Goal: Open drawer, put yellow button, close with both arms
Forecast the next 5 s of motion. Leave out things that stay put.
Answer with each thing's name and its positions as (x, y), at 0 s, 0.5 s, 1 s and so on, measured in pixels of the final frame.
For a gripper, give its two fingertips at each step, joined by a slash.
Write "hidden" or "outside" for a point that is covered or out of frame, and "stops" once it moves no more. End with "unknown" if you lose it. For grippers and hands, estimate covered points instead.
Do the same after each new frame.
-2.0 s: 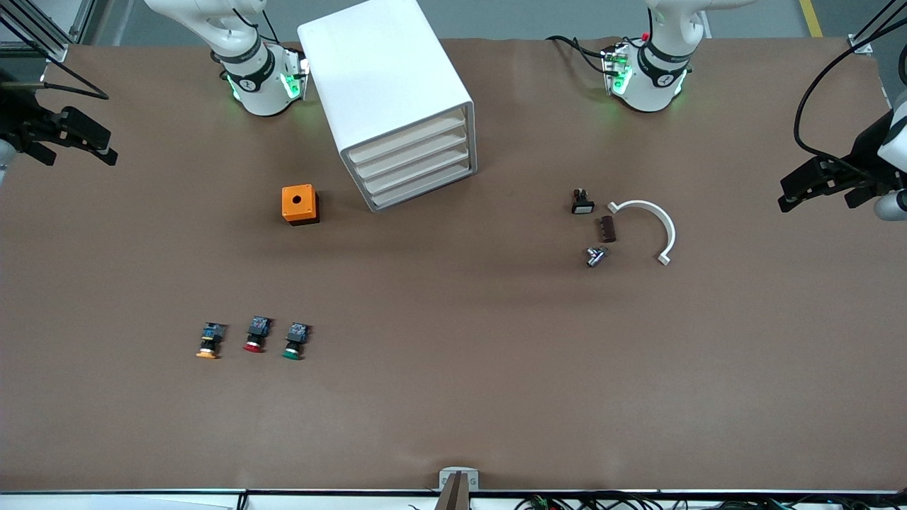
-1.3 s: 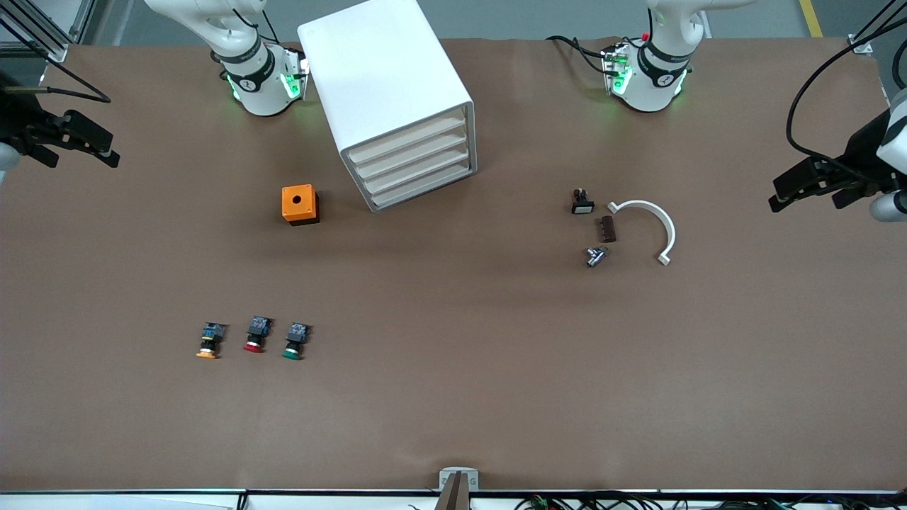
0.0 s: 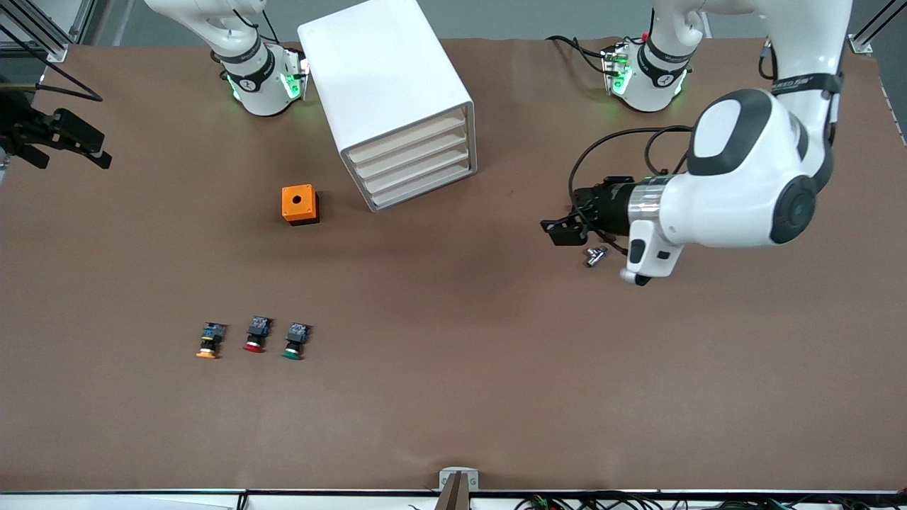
yellow push button: (210, 340) (210, 340) (210, 340) (210, 340) (210, 340) (210, 340) (210, 340) (210, 340) (214, 331) (223, 301) (232, 271)
white cabinet drawer: (390, 92) (390, 92) (390, 92) (390, 92) (390, 92) (390, 92) (390, 92) (390, 92) (392, 97) (398, 109) (405, 122)
robot's left gripper: (544, 225)/(577, 196) (511, 243)/(540, 209) (484, 246)/(501, 202) (469, 234)/(477, 194) (453, 190)/(457, 158) (447, 168)/(448, 150) (435, 151)/(435, 135) (426, 134)/(426, 123) (426, 126)/(425, 120) (427, 126)/(427, 123) (440, 146)/(440, 144)
robot's right gripper: (50, 164)/(108, 164) (74, 198)/(128, 199) (86, 238)/(137, 240) (138, 289)/(182, 294) (183, 309)/(221, 316) (198, 314)/(234, 320) (198, 324)/(233, 330) (208, 330)/(229, 333) (209, 329)/(222, 332) (187, 303)/(201, 307) (238, 253)/(251, 262)

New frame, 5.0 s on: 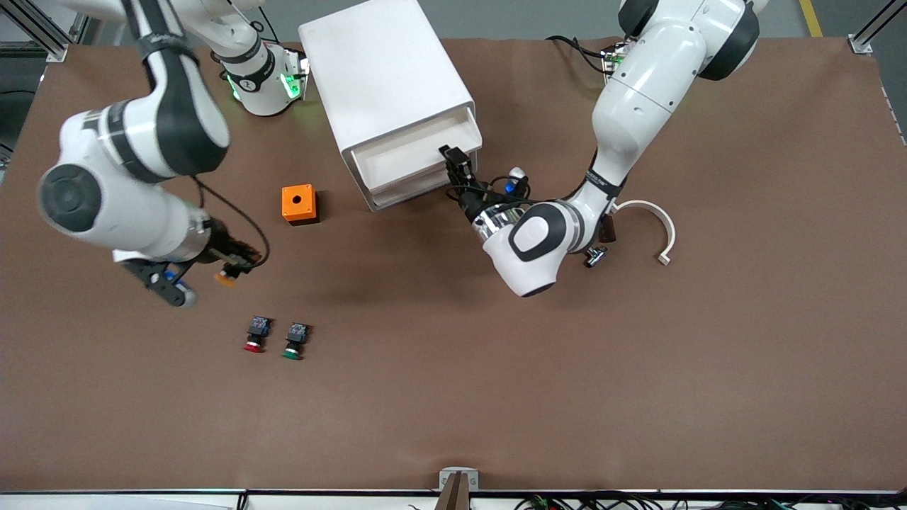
yellow push button: (232, 269) (315, 224) (377, 191) (417, 173) (435, 168) stops
white cabinet drawer: (405, 123) (419, 147) (422, 160) stops
robot's left gripper: (441, 148)/(441, 146) (456, 172)/(456, 170) (467, 187)/(467, 182) (475, 207)/(480, 184) (491, 247)/(510, 209) (500, 269)/(525, 234) (515, 296)/(541, 264) (521, 292)/(552, 263) (495, 277)/(532, 254) (462, 252)/(501, 234) (445, 238)/(484, 221)
robot's right gripper: (245, 249)/(257, 258) (334, 205)/(344, 217) (390, 179)/(398, 191) (434, 159)/(441, 172) (448, 156)/(455, 168) (448, 154)/(458, 171) (421, 154)/(448, 187) (312, 201)/(353, 225) (160, 231)/(209, 240) (84, 229)/(140, 233) (68, 228)/(123, 233)

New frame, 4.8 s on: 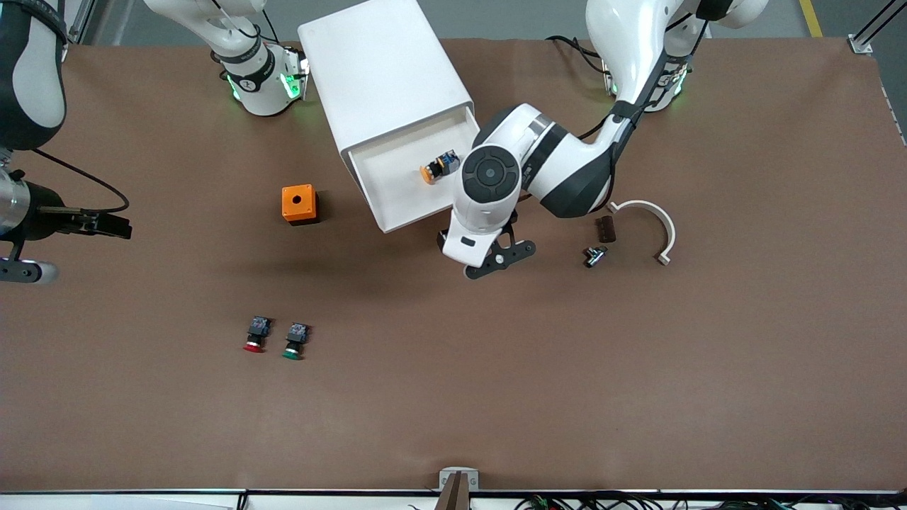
white cabinet drawer: (422, 163) (422, 163) (417, 154) (405, 132) (397, 113) (392, 98) stops
robot's left gripper: (453, 244)/(493, 227) (430, 224)/(468, 207) (421, 214)/(459, 199) (407, 193)/(445, 179) (398, 180)/(435, 165) (390, 165)/(427, 151) (387, 158)/(423, 142) (387, 158)/(423, 143) (399, 184)/(436, 164) (450, 228)/(484, 201) (515, 258)/(546, 227)
robot's right gripper: (72, 228)/(127, 233) (60, 230)/(116, 235) (53, 224)/(110, 229) (47, 199)/(104, 203) (54, 182)/(110, 185) (55, 176)/(110, 178) (54, 174)/(110, 177) (48, 175)/(106, 177) stops

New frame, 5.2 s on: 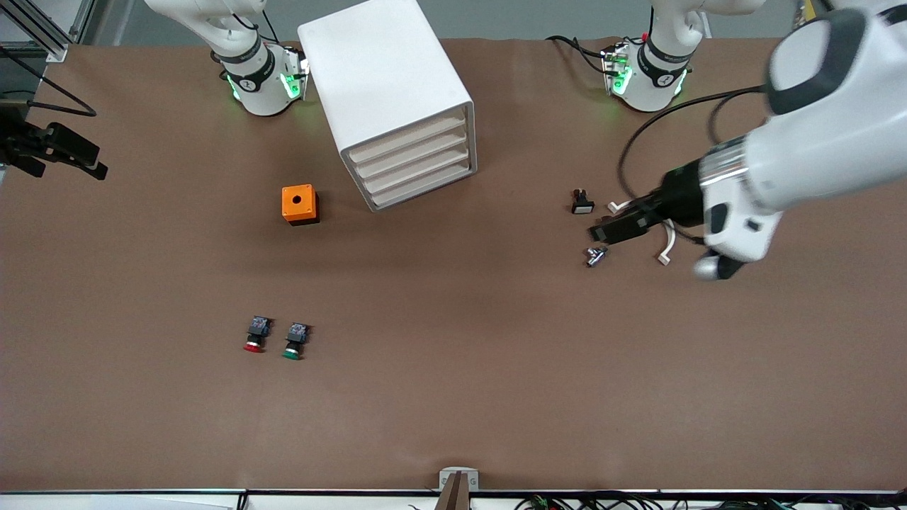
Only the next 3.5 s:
robot's left gripper: (589, 235)/(624, 211) (704, 191)/(755, 184) (763, 183)/(813, 182) (770, 192)/(823, 192) (790, 229)/(846, 228) (775, 228)/(831, 225) (766, 228)/(825, 225) (766, 228)/(824, 224)

